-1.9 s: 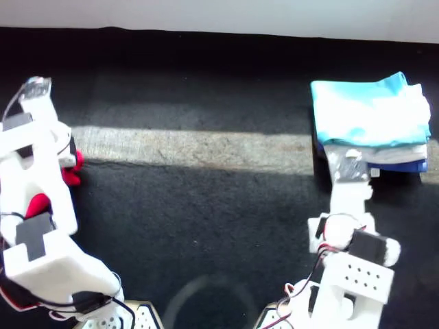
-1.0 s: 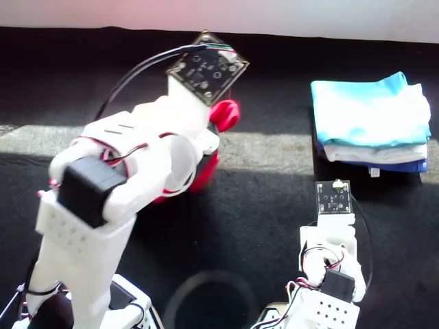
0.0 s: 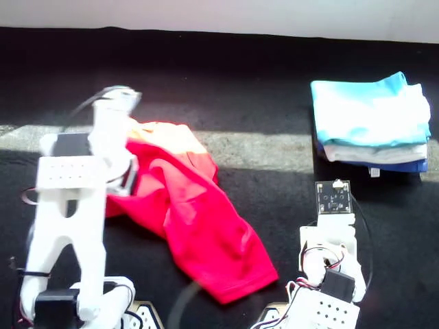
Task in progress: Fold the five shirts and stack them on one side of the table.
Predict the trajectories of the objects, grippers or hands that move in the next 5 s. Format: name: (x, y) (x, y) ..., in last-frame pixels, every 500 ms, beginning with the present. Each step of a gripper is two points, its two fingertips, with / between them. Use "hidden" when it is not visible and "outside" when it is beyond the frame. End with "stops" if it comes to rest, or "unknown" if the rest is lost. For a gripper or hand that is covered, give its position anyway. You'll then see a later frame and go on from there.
red T-shirt: (180, 199) (180, 199) (180, 199) (180, 199) (180, 199) (180, 199) (180, 199) (178, 197) (174, 193) (147, 189) (115, 187)
left gripper: (111, 188)/(130, 191) (170, 210)/(187, 219) (221, 233)/(235, 246) (235, 249)/(245, 259) (203, 201)/(217, 208) (169, 179)/(187, 191) (241, 230)/(257, 244) (247, 231)/(257, 239) (239, 214)/(245, 217) (124, 187)/(129, 191) (12, 182)/(15, 187)
right gripper: (326, 228)/(333, 228) (338, 229)/(345, 230) (352, 231)/(359, 233) (370, 236)/(377, 240) (370, 236)/(377, 240) (371, 236)/(377, 240) (388, 252)/(393, 256) (399, 261)/(404, 267) (407, 268)/(411, 274) (366, 215)/(375, 218) (310, 153)/(328, 150)

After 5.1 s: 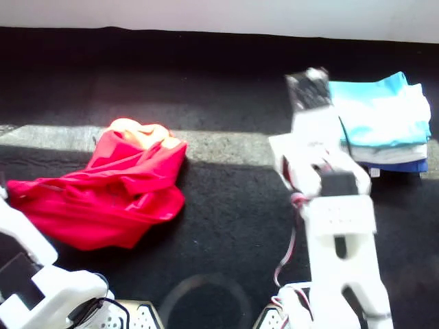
red T-shirt: (108, 188) (93, 192) (93, 192) (93, 192) (93, 190) (97, 188) (141, 154) (179, 136) (198, 143) (205, 145) (205, 145)
left gripper: (3, 186)/(7, 192) outside outside outside outside (10, 173)/(14, 179) (63, 128)/(67, 134) (106, 114)/(112, 124) (119, 141)/(129, 157) (147, 176)/(163, 195) (166, 202)/(183, 217)
right gripper: (295, 141)/(316, 136) (161, 173)/(180, 162) (147, 188)/(164, 175) (145, 186)/(154, 180) (151, 175)/(157, 170) (168, 147)/(174, 144) (237, 87)/(243, 85) (284, 67)/(290, 66) (297, 84)/(303, 84) (301, 93)/(307, 93) (300, 95)/(307, 95)

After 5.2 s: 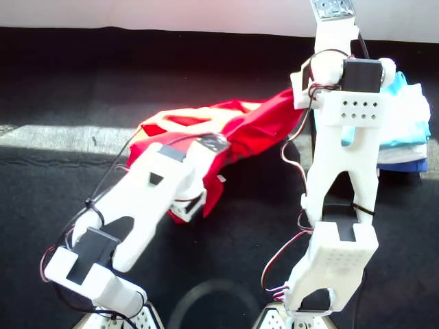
red T-shirt: (205, 145) (205, 145) (208, 144) (199, 137) (200, 117) (211, 116) (214, 118) (211, 113) (225, 121) (264, 147) (266, 178)
left gripper: (168, 209)/(185, 221) (170, 210)/(176, 215) (167, 192)/(173, 196) (121, 127)/(126, 132) (86, 93)/(91, 98) (56, 79)/(63, 83) (33, 76)/(41, 79) (12, 74)/(20, 76) (11, 80)/(20, 81) (40, 98)/(49, 100) (33, 138)/(44, 143)
right gripper: (300, 95)/(307, 95) (294, 95)/(300, 95) (294, 95)/(300, 95) (303, 66)/(309, 66) (330, 22)/(344, 19) (365, 21)/(387, 14) (392, 25)/(414, 18) (410, 18)/(429, 13) (426, 32)/(438, 32) (438, 79)/(438, 86) (438, 108)/(438, 115)

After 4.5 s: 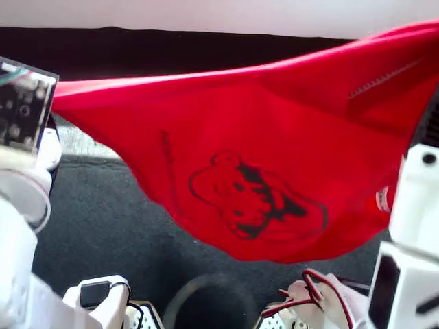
red T-shirt: (264, 147) (266, 178) (268, 209) (230, 154) (213, 137) (204, 132) (204, 145) (206, 153) (207, 157) (208, 163) (209, 170)
left gripper: (40, 98)/(49, 100) (33, 138)/(44, 143) (25, 179)/(38, 185) (12, 123)/(24, 128) (73, 104)/(80, 108) (84, 66)/(91, 69) (103, 85)/(109, 87) (110, 103)/(115, 106) (106, 116)/(111, 119) (103, 143)/(108, 146) (102, 179)/(107, 182)
right gripper: (438, 79)/(438, 86) (438, 108)/(438, 115) (438, 137)/(438, 144) (391, 25)/(416, 21) (306, 5)/(322, 3) (285, 9)/(294, 7) (260, 51)/(267, 49) (257, 74)/(263, 72) (270, 84)/(276, 82) (279, 115)/(285, 114) (284, 158)/(290, 157)

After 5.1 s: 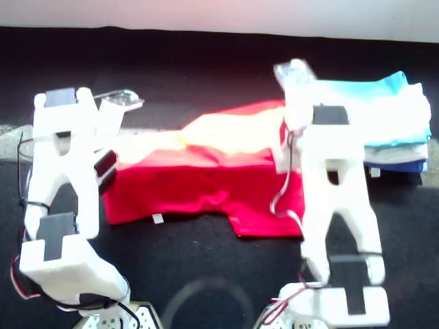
red T-shirt: (209, 171) (209, 175) (209, 177) (209, 178) (209, 178) (209, 178) (205, 166) (201, 154) stops
left gripper: (102, 186)/(106, 189) (105, 204)/(110, 207) (105, 208)/(111, 212) (99, 196)/(112, 205) (105, 175)/(122, 183) (120, 155)/(139, 159) (108, 142)/(125, 145) (96, 129)/(112, 131) (109, 122)/(119, 124) (110, 117)/(117, 118) (89, 108)/(102, 108)
right gripper: (285, 167)/(292, 165) (289, 209)/(295, 208) (287, 226)/(295, 225) (287, 221)/(303, 219) (280, 187)/(298, 184) (264, 145)/(282, 141) (261, 131)/(279, 126) (258, 117)/(276, 112) (251, 122)/(263, 118) (259, 121)/(266, 118) (268, 110)/(279, 108)

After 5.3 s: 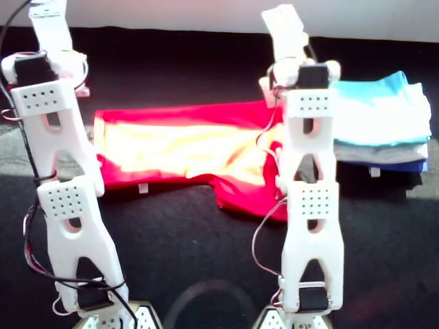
red T-shirt: (202, 151) (202, 151) (202, 151) (202, 151) (202, 151) (202, 151) (202, 151) (199, 147) (195, 142) (194, 139) (194, 138)
left gripper: (63, 97)/(85, 96) (78, 137)/(97, 136) (81, 155)/(96, 155) (85, 173)/(94, 174) (86, 180)/(93, 182) stops
right gripper: (270, 103)/(286, 99) (269, 130)/(290, 125) (259, 166)/(279, 159) (250, 201)/(267, 194) (245, 213)/(259, 206) (242, 210)/(253, 205) (239, 207)/(246, 203) (241, 180)/(247, 176) (244, 147)/(250, 144) (244, 132)/(253, 127) (242, 121)/(256, 115)

